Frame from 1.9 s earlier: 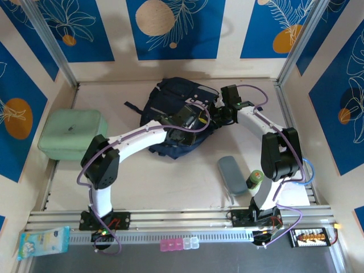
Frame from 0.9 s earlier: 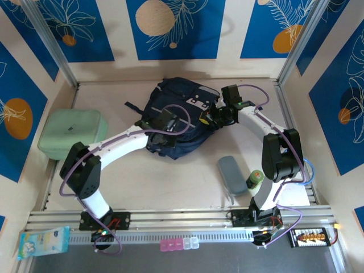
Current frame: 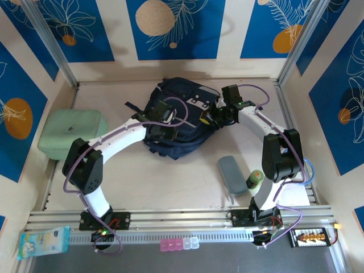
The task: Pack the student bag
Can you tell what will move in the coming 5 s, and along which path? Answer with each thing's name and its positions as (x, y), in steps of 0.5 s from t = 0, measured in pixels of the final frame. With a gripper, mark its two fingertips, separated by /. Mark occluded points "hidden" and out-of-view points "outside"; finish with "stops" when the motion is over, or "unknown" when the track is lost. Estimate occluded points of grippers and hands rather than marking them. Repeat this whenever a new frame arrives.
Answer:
navy blue backpack: (180, 118) (183, 118) (189, 119) (193, 125) (192, 125) (188, 122) (185, 118) (183, 113) stops
gray-blue pencil case: (233, 175) (233, 175) (233, 175) (233, 176) (234, 176) (234, 176) (234, 176) (234, 176) (234, 176) (233, 172) (232, 162)
robot's left gripper: (166, 132)/(172, 134) (166, 133)/(166, 133) (165, 131)/(165, 131) (187, 145)/(187, 145) (187, 145)/(187, 145) (179, 142)/(179, 142) (165, 134)/(165, 134) (161, 126)/(161, 126) (153, 123)/(160, 126) (131, 114)/(151, 118) (133, 111)/(153, 115)
robot's right gripper: (202, 119)/(202, 119) (206, 118)/(206, 119) (210, 115)/(218, 122) (214, 129)/(221, 138) (221, 133)/(225, 139) (219, 133)/(219, 133) (215, 124)/(216, 124) (212, 117)/(213, 117) (214, 114)/(224, 119) (220, 159)/(235, 165) (217, 148)/(230, 155)

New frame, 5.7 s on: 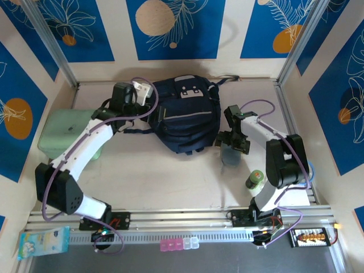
gray-blue pencil case: (231, 148) (233, 144) (233, 140) (233, 137) (222, 124) (212, 111) (212, 111) (210, 111) (204, 111) (198, 111) (193, 111)
robot's left gripper: (145, 105)/(163, 111) (159, 107)/(173, 117) (179, 117)/(185, 132) (180, 115)/(181, 117) (185, 111)/(185, 111) (193, 100)/(193, 100) stops
robot's right gripper: (222, 147)/(241, 152) (224, 149)/(236, 152) (226, 142)/(236, 147) (225, 140)/(235, 145) (216, 128)/(224, 134) (201, 107)/(210, 118) (201, 111)/(212, 124) (203, 111)/(207, 117) (202, 107)/(209, 120) (207, 109)/(210, 112) (196, 108)/(198, 110)

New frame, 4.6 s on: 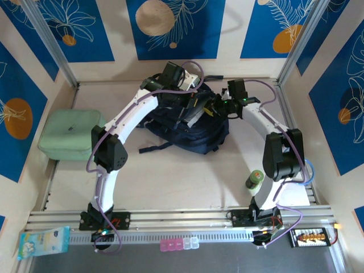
navy blue backpack: (185, 115) (184, 114) (184, 114) (184, 114) (184, 114) (184, 113) (184, 113) (188, 112) (192, 111) stops
gray-blue pencil case: (197, 111) (192, 111) (189, 110) hidden hidden hidden hidden hidden hidden hidden hidden
robot's left gripper: (195, 103)/(195, 103) (194, 102)/(194, 102) (194, 102)/(194, 102) (194, 103)/(194, 103) (194, 102)/(196, 103) (174, 110)/(184, 110) (167, 118)/(172, 113) (175, 114)/(175, 114) (180, 113)/(180, 113) stops
robot's right gripper: (205, 109)/(206, 111) (198, 110)/(200, 113) (193, 121)/(193, 121) (186, 118)/(187, 118) (191, 120)/(192, 121) (213, 125)/(221, 133) (194, 128)/(204, 133) (181, 129)/(191, 130) (187, 125)/(192, 126) (192, 127)/(192, 127) (206, 131)/(206, 131)

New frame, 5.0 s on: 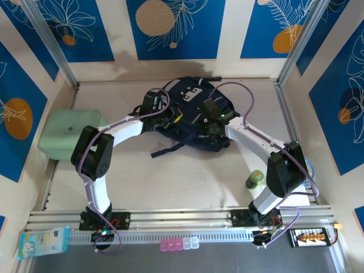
navy blue backpack: (192, 114) (185, 116) (179, 117) (174, 118) (176, 117) (175, 118) (170, 118) (171, 116) (173, 114) (175, 112) (176, 112)
robot's left gripper: (180, 115)/(180, 115) (177, 115)/(180, 112) (151, 122)/(156, 117) (154, 121)/(156, 119) (155, 121)/(156, 121) (147, 114)/(154, 110) (142, 124)/(149, 118) (154, 120)/(154, 120) (158, 121)/(158, 121) (159, 120)/(166, 117) (114, 122)/(135, 118)
robot's right gripper: (206, 131)/(206, 131) (208, 128)/(209, 128) (170, 129)/(170, 129) (162, 131)/(162, 131) (195, 128)/(195, 128) (191, 135)/(191, 135) (167, 132)/(167, 132) (174, 134)/(174, 134) (194, 127)/(194, 127) (202, 119)/(209, 119) (230, 108)/(251, 112)

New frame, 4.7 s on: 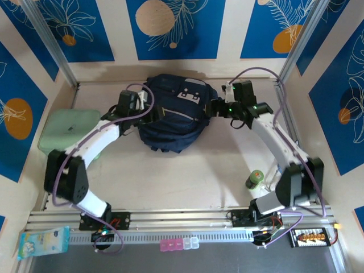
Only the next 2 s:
robot's left gripper: (147, 116)/(161, 113) (103, 132)/(125, 129) (100, 136)/(120, 136) (109, 132)/(128, 134) (111, 127)/(130, 130)
robot's right gripper: (209, 109)/(224, 109) (239, 121)/(259, 126) (236, 130)/(256, 132) (236, 128)/(255, 130) (234, 126)/(253, 127)

